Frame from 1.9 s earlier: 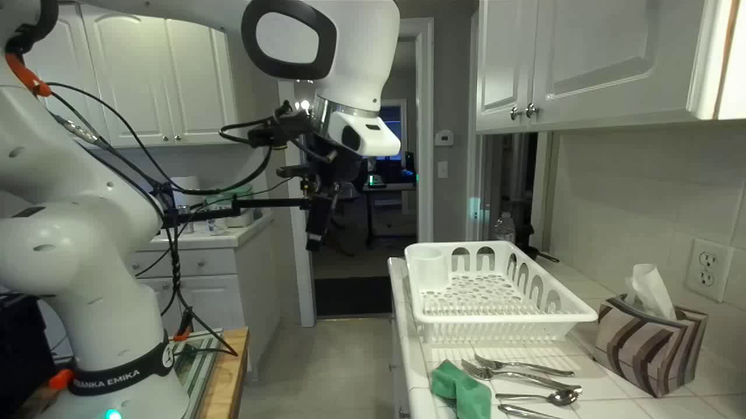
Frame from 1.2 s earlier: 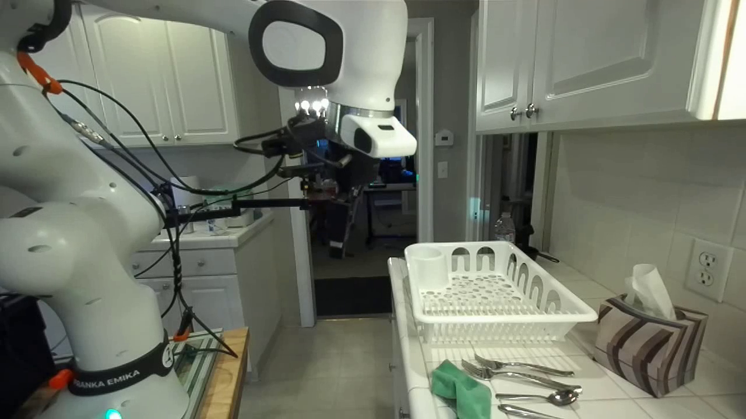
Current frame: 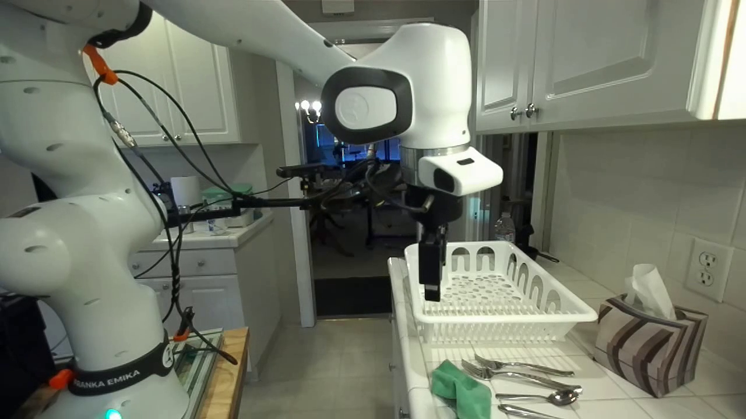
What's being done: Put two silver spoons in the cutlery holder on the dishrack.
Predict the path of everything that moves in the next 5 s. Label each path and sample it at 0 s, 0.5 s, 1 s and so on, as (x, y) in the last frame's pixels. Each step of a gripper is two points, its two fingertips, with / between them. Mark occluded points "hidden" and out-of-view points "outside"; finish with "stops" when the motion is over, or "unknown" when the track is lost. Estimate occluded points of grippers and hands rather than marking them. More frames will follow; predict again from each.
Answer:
gripper: (432, 300)/(439, 268) (489, 319)/(489, 284) (528, 341)/(524, 302) (536, 350)/(533, 310) (550, 366)/(553, 324) (576, 396)/(571, 350) outside/(583, 380) outside/(580, 388) outside/(587, 387) outside/(591, 393) outside/(591, 411)

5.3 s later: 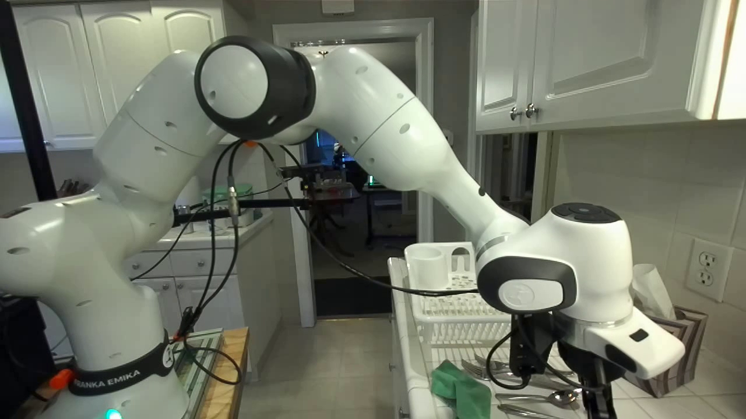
large silver spoon: (555, 417) (559, 417) (563, 417) (575, 417) (582, 418) (586, 404) (570, 365) (555, 342) (540, 322) (536, 317) (538, 301)
gripper: outside/(594, 413) outside outside/(593, 412) outside outside (617, 414)/(616, 412) (604, 373)/(604, 371) (569, 329)/(568, 327) (559, 321)/(559, 319) (559, 321)/(559, 319) (562, 305)/(562, 304)

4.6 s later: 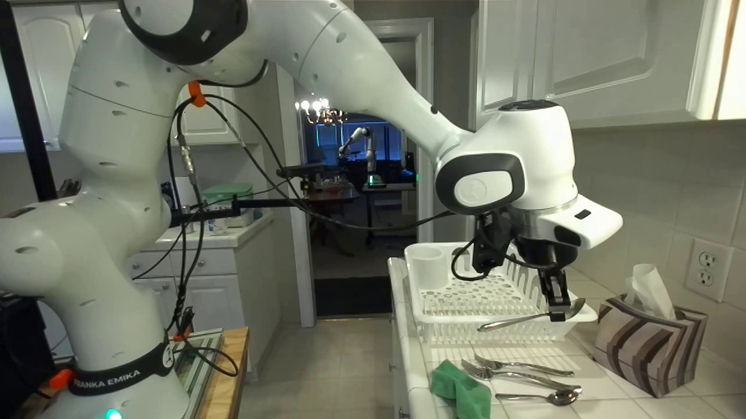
large silver spoon: (536, 317) (537, 297) (520, 278) (508, 264) (497, 250) (487, 239) (481, 232) (475, 228) (469, 226) (461, 231) (455, 235)
gripper: (559, 321)/(559, 319) (560, 298)/(559, 296) (540, 281)/(540, 280) (516, 253)/(517, 252) (506, 246)/(506, 245) (505, 244)/(505, 243) (491, 227)/(491, 226) (488, 221)/(488, 220) (482, 221)/(482, 220) (475, 225)/(475, 224) (470, 229)/(470, 228)

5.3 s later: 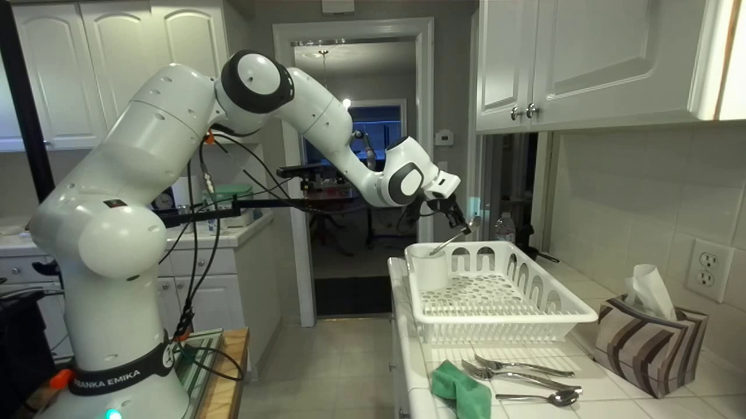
large silver spoon: (452, 239) (449, 242) (446, 243) (446, 245) (445, 246) (444, 247) (443, 248) (440, 251) stops
gripper: (468, 232)/(468, 231) (465, 236)/(465, 235) (460, 238)/(460, 238) (457, 240)/(457, 239) (457, 241)/(457, 240) (456, 240)/(456, 240) (455, 243)/(455, 242) (455, 245)/(453, 240) (455, 247)/(451, 234) (455, 247)/(450, 232) (455, 229)/(451, 211)

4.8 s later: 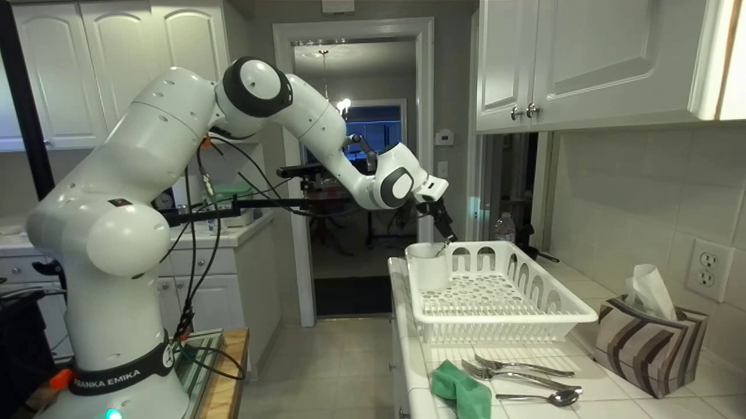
gripper: (455, 239)/(450, 223) (464, 223)/(460, 204) (500, 243)/(497, 227) (506, 268)/(510, 250) (510, 272)/(514, 254) (548, 302)/(557, 279) (568, 334)/(573, 308) (557, 369)/(570, 339) (556, 384)/(581, 354) (561, 392)/(584, 363) (559, 398)/(582, 371)

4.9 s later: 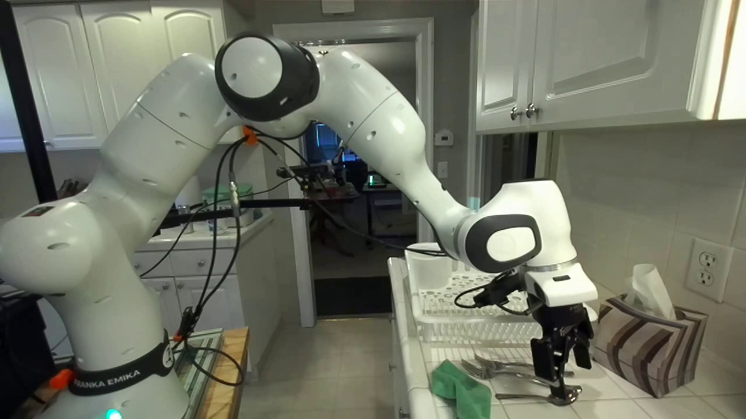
small silver spoon: (543, 397) (543, 397) (542, 397) (540, 397) (540, 394) (541, 387) (545, 366) (529, 326) (513, 286) (496, 258) (478, 245)
gripper: (562, 396)/(585, 369) (556, 404)/(578, 378) (560, 410)/(579, 388) (564, 410)/(578, 395) (577, 399)/(578, 398) (577, 395)/(578, 395) (588, 370)/(588, 369) (568, 329)/(568, 329) (543, 276)/(543, 275) (521, 246)/(521, 246) (499, 229)/(499, 228)

